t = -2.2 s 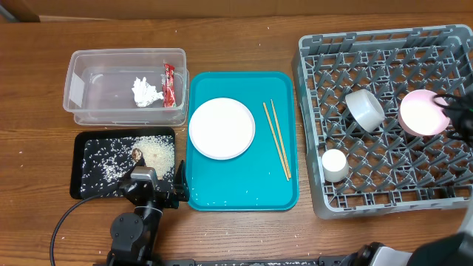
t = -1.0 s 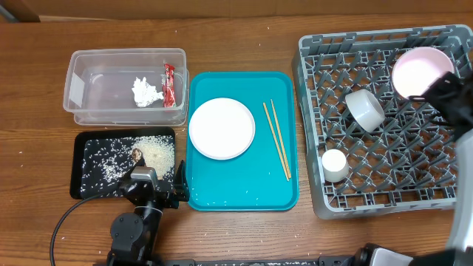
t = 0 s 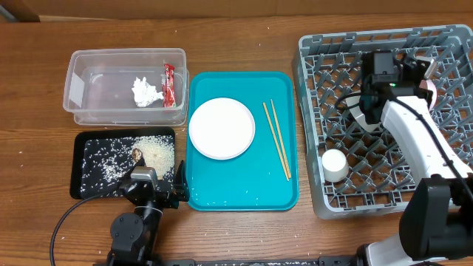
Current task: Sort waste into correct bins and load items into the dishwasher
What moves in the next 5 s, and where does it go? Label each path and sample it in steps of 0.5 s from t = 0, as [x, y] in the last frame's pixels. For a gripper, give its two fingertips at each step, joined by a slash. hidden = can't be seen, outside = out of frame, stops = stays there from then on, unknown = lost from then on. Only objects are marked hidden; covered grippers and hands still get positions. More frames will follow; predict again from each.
pink bowl: [420, 93] [420, 93] [414, 92] [405, 93] [390, 103] [387, 106] [387, 106] [387, 106] hidden hidden hidden
white plate: [222, 129] [222, 129] [222, 129] [222, 129] [222, 129] [221, 129] [223, 127] [268, 106] [405, 66] [443, 81] [432, 83]
robot's right gripper: [432, 105]/[432, 105] [440, 100]/[440, 100] [430, 100]/[431, 100] [399, 95]/[414, 95] [338, 85]/[358, 85] [260, 129]/[271, 129] [254, 140]/[254, 140] [310, 103]/[310, 104] [447, 91]/[447, 91] [458, 91]/[459, 91] [442, 89]/[448, 88]

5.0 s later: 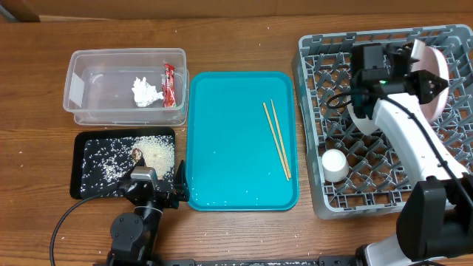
white plate: [432, 83] [410, 81] [403, 79] stops
robot's right gripper: [442, 89]/[448, 88] [396, 81]/[417, 78] [315, 104]/[334, 101] [270, 143]/[283, 140] [269, 148]/[273, 147] [271, 150]/[280, 147] [272, 143]/[282, 141] [271, 143]/[281, 141] [274, 146]/[282, 144] [279, 135]/[288, 133] [280, 147]/[281, 146]

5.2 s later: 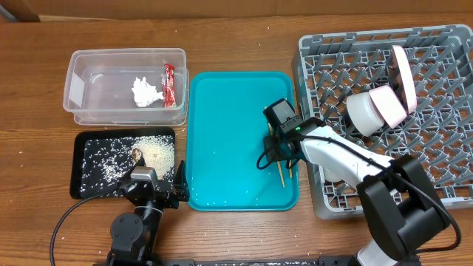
wooden chopstick: [275, 146] [311, 90] hidden hidden hidden hidden hidden hidden hidden hidden hidden
wooden chopstick: [288, 137] [288, 137] [288, 137] [287, 138] [284, 139] [280, 140] [286, 122] [325, 94] [321, 112] stops
robot's right gripper: [279, 151]/[279, 151] [307, 102]/[307, 102] [314, 108]/[324, 107] [269, 125]/[283, 121] [283, 134]/[295, 131] [281, 141]/[282, 141] [284, 103]/[284, 103] [329, 98]/[330, 97] [302, 81]/[320, 77] [287, 132]/[329, 106] [290, 146]/[331, 120]

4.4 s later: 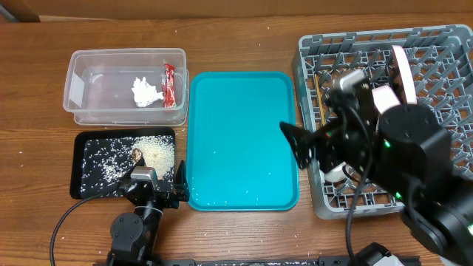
robot's right gripper: [285, 126]/[327, 101] [290, 144]/[331, 118] [284, 143]/[324, 119] [285, 139]/[326, 117] [340, 131]/[390, 116] [351, 157]/[394, 154] [339, 153]/[379, 143] [331, 151]/[369, 140] [325, 155]/[361, 146] stops

